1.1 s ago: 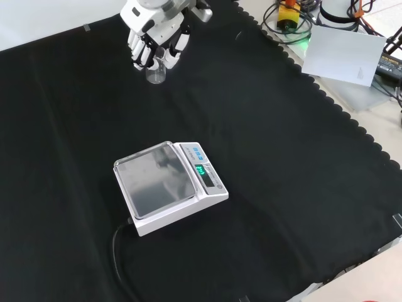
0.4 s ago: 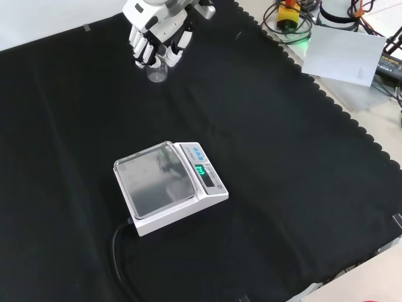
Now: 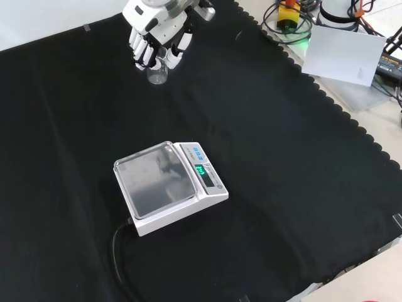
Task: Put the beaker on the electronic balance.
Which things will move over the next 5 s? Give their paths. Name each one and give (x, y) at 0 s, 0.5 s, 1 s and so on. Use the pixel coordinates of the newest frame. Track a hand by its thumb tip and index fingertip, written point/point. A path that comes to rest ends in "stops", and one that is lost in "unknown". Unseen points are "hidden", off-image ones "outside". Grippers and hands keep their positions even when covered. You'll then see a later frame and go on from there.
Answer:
clear glass beaker: (156, 66) (155, 71) (154, 86) (158, 106) (162, 127) (164, 145) (162, 153) (161, 161) (161, 165) stops
white five-fingered robot hand: (166, 62)/(156, 66) (165, 67)/(155, 72) (165, 81)/(155, 86) (169, 102)/(159, 108) (173, 123)/(162, 130) (176, 140)/(164, 149) (174, 148)/(161, 157) (172, 156)/(158, 165) (171, 160)/(157, 170) (171, 158)/(155, 170) (172, 160)/(152, 173)

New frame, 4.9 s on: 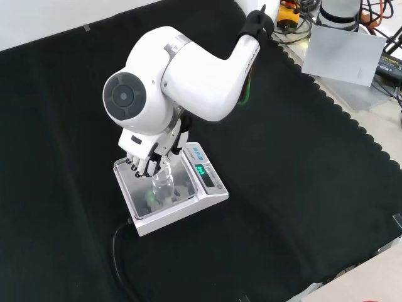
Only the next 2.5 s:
white five-fingered robot hand: (171, 160)/(154, 171) (174, 161)/(147, 181) (180, 161)/(136, 187) (180, 149)/(129, 174) (165, 118)/(156, 127) (190, 56)/(180, 63)

